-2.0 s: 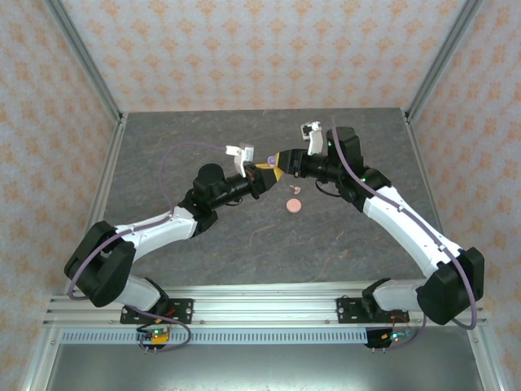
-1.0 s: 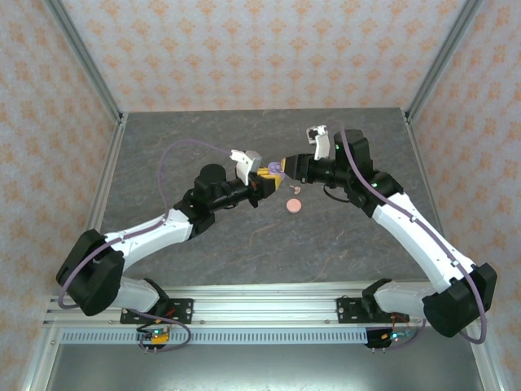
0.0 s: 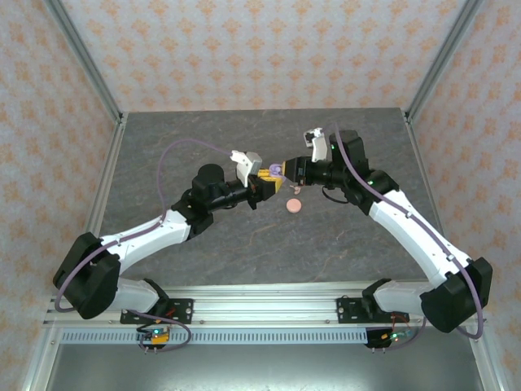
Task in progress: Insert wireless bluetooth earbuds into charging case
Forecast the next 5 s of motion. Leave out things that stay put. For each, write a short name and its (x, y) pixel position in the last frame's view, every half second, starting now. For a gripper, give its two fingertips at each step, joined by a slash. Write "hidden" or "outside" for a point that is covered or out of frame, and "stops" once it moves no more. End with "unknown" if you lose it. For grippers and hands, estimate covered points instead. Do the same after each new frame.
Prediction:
purple charging case: (277, 173) (277, 173) (270, 177) (254, 185) (245, 192) stops
purple earbud: (279, 174) (278, 175) (273, 178) (256, 187) (247, 194) stops
left gripper: (269, 172)/(282, 179) (269, 173)/(282, 180) (262, 175)/(275, 182) (246, 185)/(259, 192) (237, 191)/(251, 199) stops
right gripper: (282, 168)/(282, 172) (278, 169)/(280, 173) (290, 165)/(291, 169) (282, 165)/(284, 170) (264, 170)/(271, 173) (258, 175)/(269, 178) (258, 178)/(270, 181) (259, 181)/(272, 184) (258, 180)/(272, 182) stops

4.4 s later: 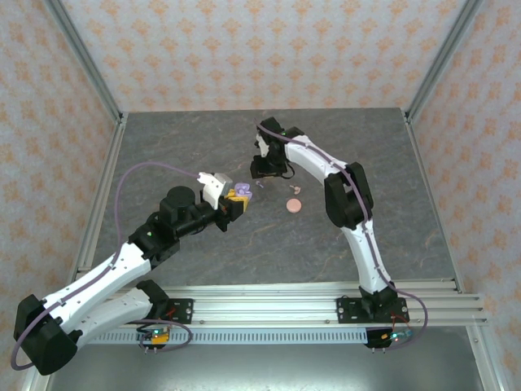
purple charging case: (243, 192) (243, 192) (243, 192) (243, 192) (243, 192) (243, 192) (242, 192) (240, 193) (241, 191) (249, 186) (259, 180)
purple earbud: (260, 184) (261, 184) (262, 185) (266, 184) (270, 184) (270, 184) (271, 184) (275, 186) (281, 183) (282, 176) (281, 168)
left gripper: (234, 191)/(247, 198) (234, 192)/(247, 198) (234, 192)/(247, 199) (234, 192)/(247, 199) (234, 192)/(247, 199) (234, 192)/(247, 199) (233, 192)/(247, 198) (232, 192)/(247, 197) (234, 190)/(249, 194) (242, 185)/(256, 189) (251, 179)/(265, 185)
right gripper: (256, 178)/(271, 178) (255, 180)/(270, 180) (255, 183)/(268, 182) (261, 183)/(269, 182) (267, 182)/(271, 182) (268, 182)/(272, 182) (268, 182)/(272, 182) (273, 183)/(277, 184) (280, 180)/(283, 182) (280, 172)/(283, 174) (279, 163)/(281, 166)

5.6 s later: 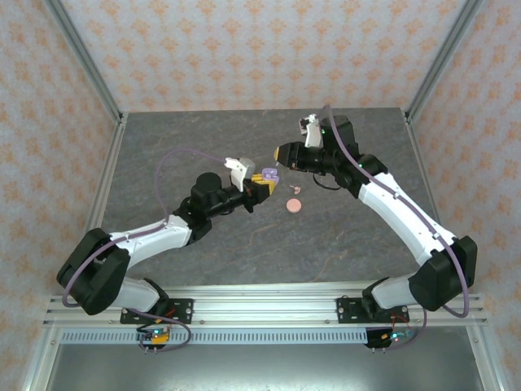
purple charging case: (269, 177) (272, 171) (273, 169) (272, 168) (272, 168) (272, 168) (270, 168) (273, 174) (277, 182) (278, 187) (279, 189)
purple earbud: (272, 178) (274, 173) (275, 171) (275, 170) (274, 169) (274, 169) (273, 169) (276, 175) (280, 184) (281, 188) (281, 190)
purple earbud: (277, 163) (276, 164) (276, 165) (275, 165) (274, 166) (273, 167) (269, 167) (272, 173) (275, 181) (276, 186) (276, 188)
left gripper: (261, 177)/(274, 182) (264, 171)/(277, 178) (265, 169)/(278, 176) (264, 168)/(278, 175) (264, 168)/(278, 174) (265, 169)/(278, 174) (263, 169)/(277, 174) (266, 174)/(279, 179) (269, 180)/(281, 189) (269, 184)/(281, 194) (270, 186)/(281, 196)
right gripper: (274, 157)/(276, 161) (274, 158)/(276, 162) (274, 159)/(276, 163) (274, 160)/(275, 164) (273, 161)/(275, 166) (273, 163)/(274, 167) (274, 165)/(276, 169) (285, 164)/(286, 168) (290, 169)/(291, 173) (287, 174)/(288, 178) (283, 175)/(285, 179)

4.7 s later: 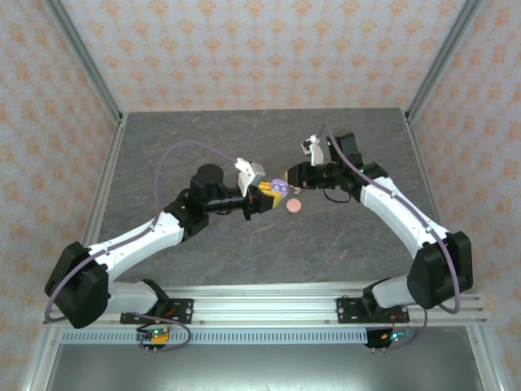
purple charging case: (278, 188) (279, 189) (275, 187) (267, 174) hidden hidden hidden hidden hidden (274, 159) (274, 159)
left gripper: (269, 185)/(281, 195) (270, 186)/(282, 196) (267, 183)/(278, 192) (259, 171)/(271, 179) (258, 163)/(270, 170) (264, 158)/(276, 165) (268, 156)/(281, 163) (269, 154)/(282, 162) (265, 152)/(282, 163) (262, 151)/(278, 162) (265, 166)/(280, 178)
right gripper: (285, 175)/(287, 179) (282, 175)/(284, 179) (283, 176)/(285, 180) (302, 174)/(303, 178) (309, 178)/(311, 182) (310, 183)/(312, 187) (310, 185)/(312, 189) (310, 186)/(312, 190) (310, 187)/(312, 191) (307, 190)/(309, 194) (306, 196)/(307, 201)

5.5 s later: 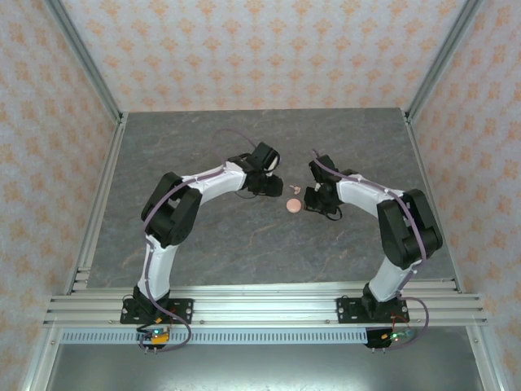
pink charging case: (294, 205) (293, 205) (291, 205) (283, 207) stops
left gripper: (267, 182)/(281, 193) (270, 187)/(282, 198) (273, 191)/(284, 204) (269, 198)/(278, 209) (265, 194)/(272, 206) (269, 193)/(272, 206) (272, 194)/(273, 207) (272, 195)/(274, 209) (275, 197)/(276, 211) (278, 199)/(278, 212) (280, 200)/(280, 212)
right gripper: (304, 203)/(305, 209) (301, 201)/(302, 206) (298, 200)/(300, 204) (289, 199)/(291, 204) (295, 195)/(297, 200) (289, 200)/(293, 204) (287, 201)/(291, 206) stops

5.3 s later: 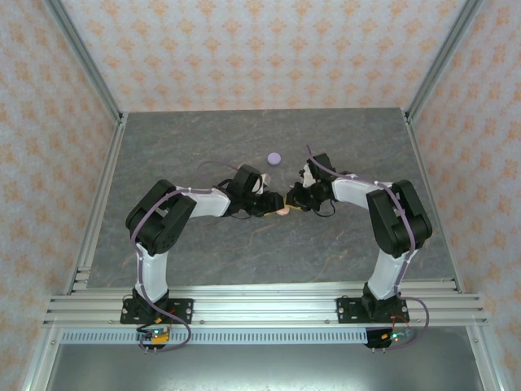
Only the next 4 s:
pink charging case: (282, 209) (283, 208) (282, 203) (271, 187) (268, 191) (267, 196) (268, 196) (268, 196) (269, 190)
left gripper: (282, 200)/(281, 213) (283, 201)/(282, 212) (281, 198)/(281, 206) (271, 184)/(272, 188) (269, 191)/(267, 193) (268, 196)/(267, 197) (269, 197)/(267, 198) (269, 197)/(267, 197) (270, 192)/(266, 189)
right gripper: (285, 202)/(289, 207) (285, 202)/(289, 207) (287, 198)/(291, 203) (291, 184)/(292, 188) (281, 185)/(283, 188) (272, 191)/(274, 195) (269, 194)/(271, 198) (269, 195)/(271, 198) (269, 189)/(272, 193)

